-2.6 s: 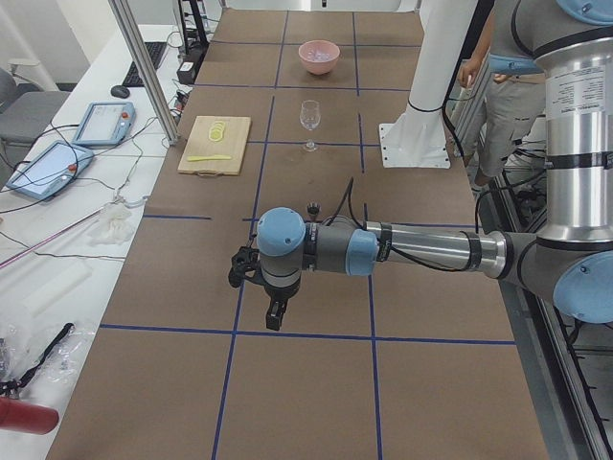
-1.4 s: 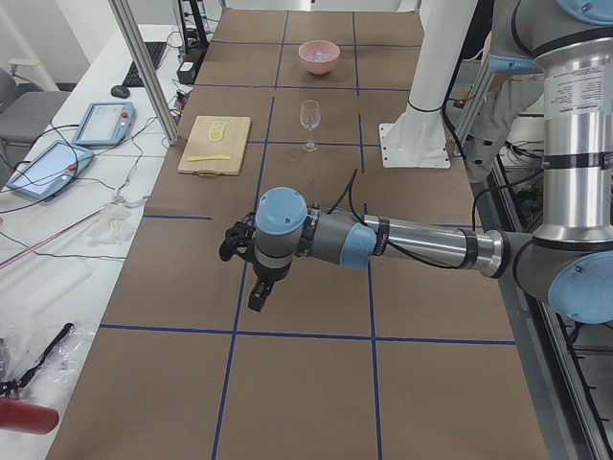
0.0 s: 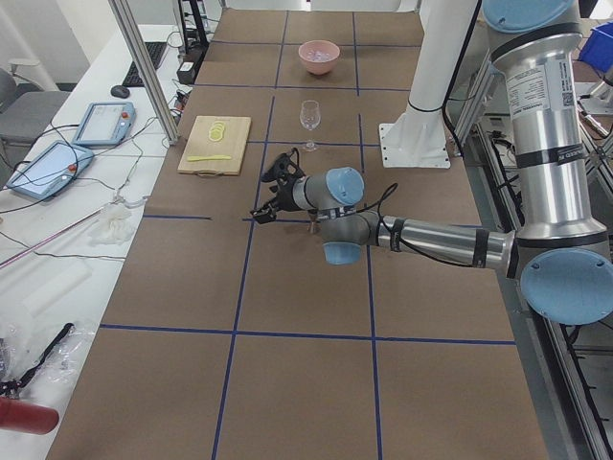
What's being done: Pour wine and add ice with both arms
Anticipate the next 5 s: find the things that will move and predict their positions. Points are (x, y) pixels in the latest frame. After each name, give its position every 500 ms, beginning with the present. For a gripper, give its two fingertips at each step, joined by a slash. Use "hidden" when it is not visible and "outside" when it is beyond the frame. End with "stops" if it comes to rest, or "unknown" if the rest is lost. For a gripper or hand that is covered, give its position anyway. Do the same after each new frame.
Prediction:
steel jigger: (313, 218) (313, 218) (313, 218) (313, 218) (313, 218) (313, 218) (313, 218) (313, 218) (312, 216) (313, 201) (312, 184)
robot's left gripper: (251, 214)/(269, 192) (274, 208)/(286, 187) (296, 215)/(304, 194) (304, 219)/(310, 198) (308, 224)/(314, 204) (309, 229)/(315, 211) (308, 224)/(311, 216) (308, 224)/(310, 216) (308, 221)/(310, 216) (309, 210)/(310, 205) (306, 187)/(309, 183)

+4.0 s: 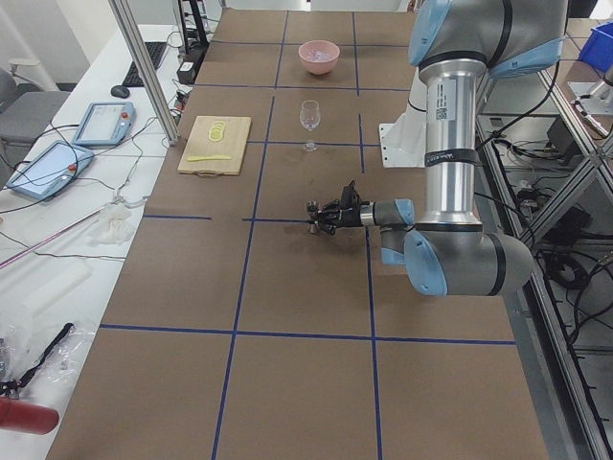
steel jigger: (312, 217) (313, 201) (312, 184) (302, 155) (297, 136) (295, 121) (295, 108) (303, 105) stops
robot's left gripper: (308, 221)/(310, 216) (309, 210)/(310, 205) (306, 187)/(309, 184) (295, 160)/(298, 157) (292, 132)/(295, 130) (290, 119)/(293, 118) (289, 112)/(292, 113) (299, 106)/(301, 109) stops

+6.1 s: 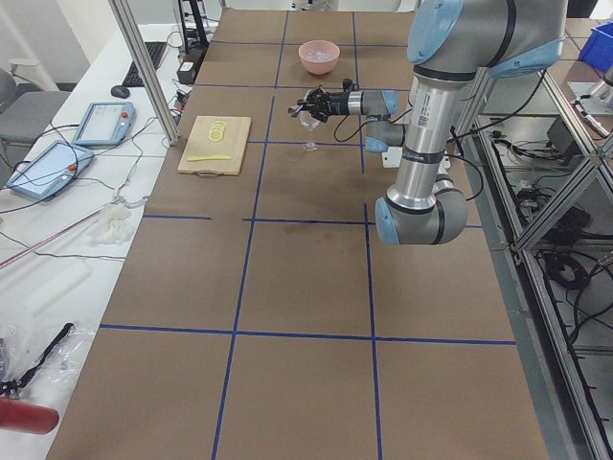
steel jigger: (302, 106) (299, 102) (297, 99) (296, 123) (297, 146) (299, 168) (301, 191) (302, 206) (303, 209) (304, 213) (305, 215)
robot's left gripper: (297, 103)/(298, 109) (296, 97)/(297, 102) (294, 98)/(295, 102) (292, 118)/(294, 121) (290, 149)/(293, 151) (297, 181)/(301, 182) (302, 197)/(307, 193) (294, 215)/(296, 210) (291, 220)/(294, 215) (298, 220)/(300, 216) (302, 218)/(304, 214)

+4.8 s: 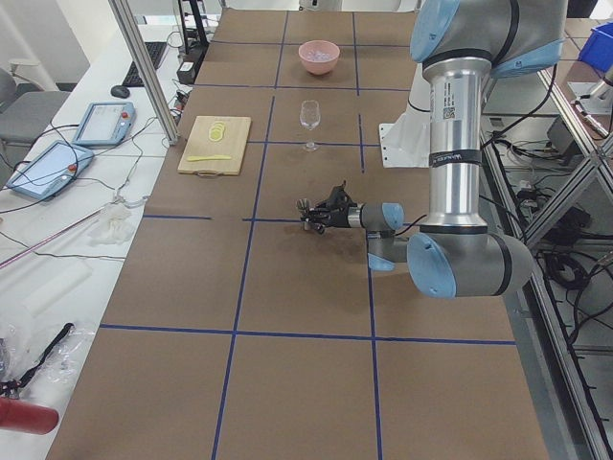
robot's left gripper: (301, 218)/(303, 214) (302, 220)/(304, 215) (302, 221)/(307, 211) (299, 218)/(308, 198) (294, 209)/(302, 188) (284, 206)/(297, 188) (238, 219)/(257, 204) (189, 234)/(216, 223) (186, 294)/(212, 271) (260, 333)/(271, 299) (294, 321)/(301, 287)

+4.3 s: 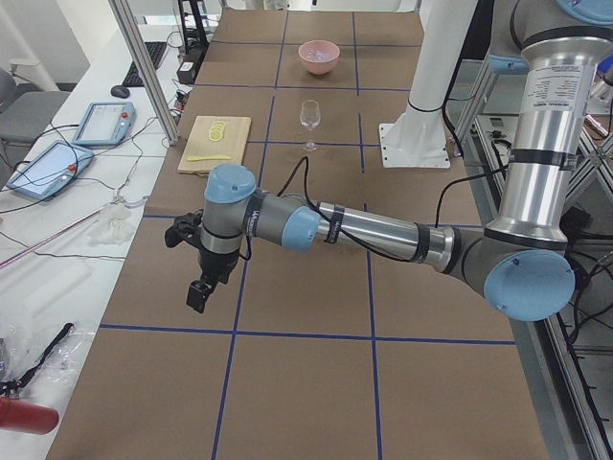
robot's left gripper: (219, 324)/(238, 294) (289, 327)/(296, 292) (291, 319)/(300, 285) (287, 319)/(298, 285) (284, 322)/(295, 289) (284, 323)/(295, 290) (283, 323)/(295, 289) (283, 323)/(295, 289) (283, 322)/(295, 289) (282, 322)/(294, 289) (285, 329)/(296, 295)
robot's right gripper: (314, 6)/outside (313, 3)/outside (312, 17)/(312, 11) (315, 41)/(317, 33) (319, 55)/(320, 47) (320, 58)/(320, 50) (320, 58)/(320, 52) (320, 58)/(319, 52) (319, 57)/(319, 53) (316, 52)/(316, 49) (309, 53)/(309, 50)

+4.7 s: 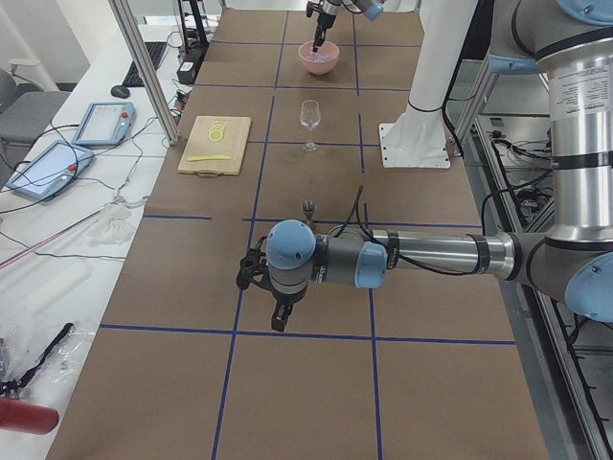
clear ice cube: (314, 54) (314, 62) (314, 70) (313, 81) (312, 96) (311, 103) (311, 103) (311, 103) (311, 111) (311, 118) (310, 125)
robot's right gripper: (314, 52)/(314, 49) (307, 54)/(307, 51) (311, 61)/(311, 58) (314, 84)/(314, 81) (311, 97)/(311, 94) (310, 100)/(311, 96) (311, 103)/(312, 92) (308, 98)/(309, 84) (289, 69)/(287, 55) (289, 34)/(287, 21) (304, 15)/(307, 3)

